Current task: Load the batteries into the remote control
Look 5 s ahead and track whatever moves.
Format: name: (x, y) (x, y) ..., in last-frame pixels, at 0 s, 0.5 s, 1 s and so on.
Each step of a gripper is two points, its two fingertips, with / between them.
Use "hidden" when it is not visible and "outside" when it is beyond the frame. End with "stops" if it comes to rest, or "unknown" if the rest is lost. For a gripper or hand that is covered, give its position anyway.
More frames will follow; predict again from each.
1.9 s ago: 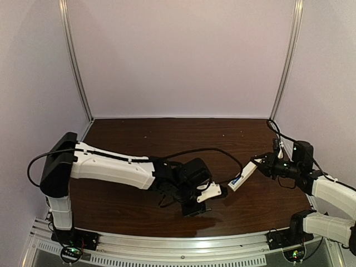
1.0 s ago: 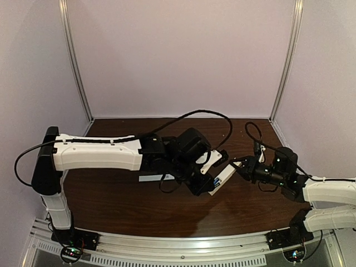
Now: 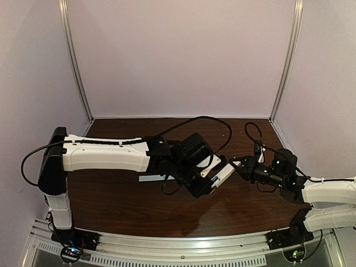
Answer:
white remote control: (223, 177) (222, 178) (219, 180) (220, 179) (220, 180) (219, 182) (216, 186) (210, 190) (208, 191) stops
blue battery: (213, 181) (212, 183) (209, 185) (210, 184) (211, 185) (211, 187) (208, 191) (203, 196) (201, 198) hidden hidden
blue battery: (212, 186) (212, 184) (212, 185) (212, 184) (212, 186) (209, 192) (206, 197) (202, 201) (201, 202) hidden hidden
left gripper: (211, 190)/(211, 186) (210, 187)/(211, 183) (210, 187)/(211, 183) (211, 187)/(212, 184) (212, 188)/(213, 185) (209, 176)/(208, 172) (194, 193)/(192, 191) (194, 208)/(193, 206) (199, 209)/(198, 206) stops
right gripper: (229, 162)/(231, 159) (229, 163)/(231, 160) (226, 165)/(229, 161) (227, 164)/(229, 161) (227, 165)/(230, 162) (227, 167)/(229, 164) (223, 169)/(225, 166) (216, 172)/(218, 169) (212, 173)/(214, 170) stops

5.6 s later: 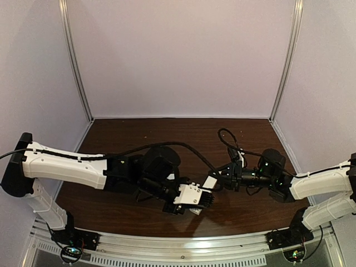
white remote control: (205, 192) (204, 191) (204, 190) (205, 188) (205, 186) (205, 185) (204, 185) (204, 185) (205, 183) (210, 180) (211, 179)
blue battery: hidden hidden (196, 198) (198, 196) (198, 194) (197, 193) (196, 192) (197, 193) (197, 191) (201, 186) hidden
blue battery: hidden hidden (200, 199) (201, 198) (201, 195) (200, 194) (199, 194) (200, 194) (200, 192) (203, 187) hidden
left gripper: (202, 209)/(201, 204) (207, 206)/(203, 200) (204, 196)/(201, 192) (193, 189)/(190, 176) (191, 193)/(187, 173) (198, 201)/(195, 183) (200, 197)/(196, 185) (201, 197)/(198, 184) (202, 194)/(198, 178) (208, 186)/(199, 170) (214, 185)/(207, 175)
right gripper: (209, 174)/(211, 170) (207, 173)/(209, 170) (207, 172)/(209, 168) (208, 170)/(211, 166) (209, 167)/(211, 164) (207, 165)/(210, 162) (206, 165)/(209, 161) (206, 165)/(209, 162) (208, 164)/(211, 161) (216, 162)/(219, 160) (216, 162)/(220, 159)

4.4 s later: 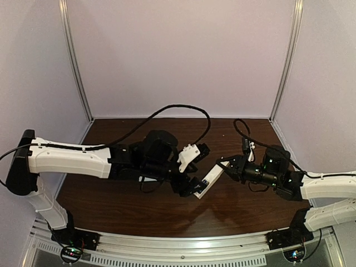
white remote control: (210, 180) (211, 179) (210, 178) (199, 180) (189, 201) stops
blue battery: (201, 186) hidden hidden hidden hidden hidden hidden (179, 201) stops
blue battery: (203, 187) hidden hidden hidden hidden hidden hidden (179, 204) stops
left gripper: (207, 186)/(198, 170) (214, 186)/(207, 175) (215, 180)/(206, 173) (204, 182)/(196, 175) (189, 205)/(187, 197) (190, 206)/(187, 198) (188, 204)/(187, 195) (173, 176)/(168, 169) (151, 153)/(148, 149) (141, 149)/(139, 147) (139, 149)/(137, 146)
right gripper: (216, 162)/(219, 160) (216, 162)/(220, 159) (217, 161)/(220, 158) (227, 151)/(229, 148) (241, 152)/(243, 150) (237, 157)/(239, 154) (236, 138)/(237, 135) (211, 135)/(213, 133) (180, 162)/(183, 158) (170, 178)/(171, 171) (167, 182)/(168, 174)

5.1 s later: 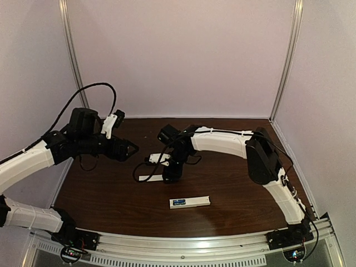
white battery cover: (156, 177) (156, 178) (167, 183) (170, 171) (170, 166) (164, 166) (162, 164) (161, 162) (155, 157) (151, 153) (151, 155)
left gripper: (139, 149)/(137, 146) (139, 151)/(137, 149) (140, 149)/(138, 146) (144, 151)/(142, 148) (142, 158)/(141, 153) (143, 163)/(144, 158) (145, 162)/(145, 159) (144, 161)/(144, 159) (139, 158)/(139, 155) (136, 155)/(136, 152) (136, 156)/(136, 153)
right gripper: (167, 182)/(167, 175) (169, 181)/(169, 176) (180, 186)/(181, 181) (185, 176)/(185, 171) (186, 171)/(186, 166) (181, 171)/(181, 165) (182, 171)/(182, 165) (190, 177)/(188, 170) (193, 193)/(191, 185) (193, 207)/(192, 198) (192, 204)/(192, 195)

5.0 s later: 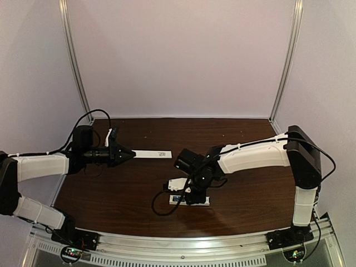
white remote control: (190, 200) (192, 191) stops
white battery cover: (151, 154) (153, 160) (159, 165) (177, 179) (186, 183) (188, 187) (189, 188) stops
blue battery: (179, 197) (182, 188) (182, 187) (182, 187) (182, 187) hidden hidden hidden hidden hidden hidden
blue battery: (179, 200) (182, 190) (182, 189) (182, 189) (182, 189) hidden hidden hidden hidden hidden hidden
left gripper: (136, 155)/(136, 152) (138, 160)/(138, 158) (143, 164)/(143, 162) (161, 175)/(161, 173) (169, 180)/(169, 177) (171, 184)/(171, 181) (172, 185)/(172, 182) (173, 185)/(173, 182) stops
right gripper: (192, 204)/(192, 196) (194, 196)/(195, 188) (204, 180)/(196, 175) (213, 189)/(207, 184) (210, 194)/(207, 187) (204, 198)/(205, 189) (201, 197)/(201, 188) stops

